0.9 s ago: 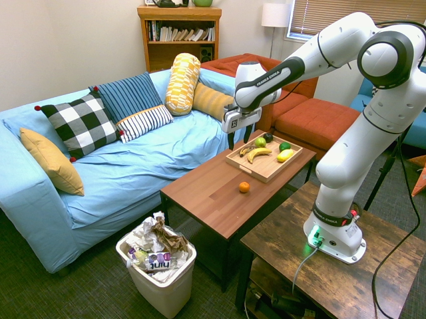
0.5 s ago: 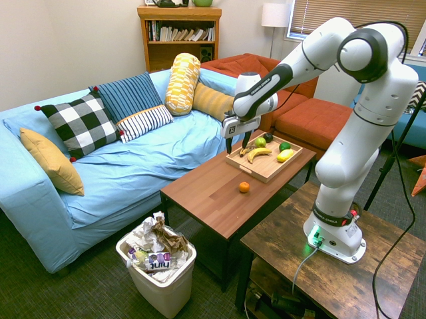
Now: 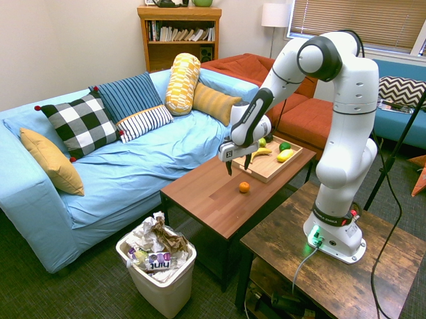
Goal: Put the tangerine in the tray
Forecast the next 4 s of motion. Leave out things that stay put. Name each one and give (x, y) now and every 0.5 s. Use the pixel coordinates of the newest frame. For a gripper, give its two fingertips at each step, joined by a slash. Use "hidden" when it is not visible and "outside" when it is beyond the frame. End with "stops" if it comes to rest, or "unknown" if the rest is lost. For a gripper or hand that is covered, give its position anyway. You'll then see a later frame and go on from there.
orange tangerine: (244, 187) (244, 187) (244, 186) (243, 184) (244, 180) (253, 173) (261, 166) (265, 163) (265, 164)
robot gripper: (230, 175)/(246, 169) (235, 190)/(251, 184) (237, 189)/(249, 184) (238, 186)/(248, 182) (241, 183)/(249, 180) (249, 175)/(257, 173) (257, 168)/(266, 167) (261, 165)/(270, 164) (260, 166)/(271, 165)

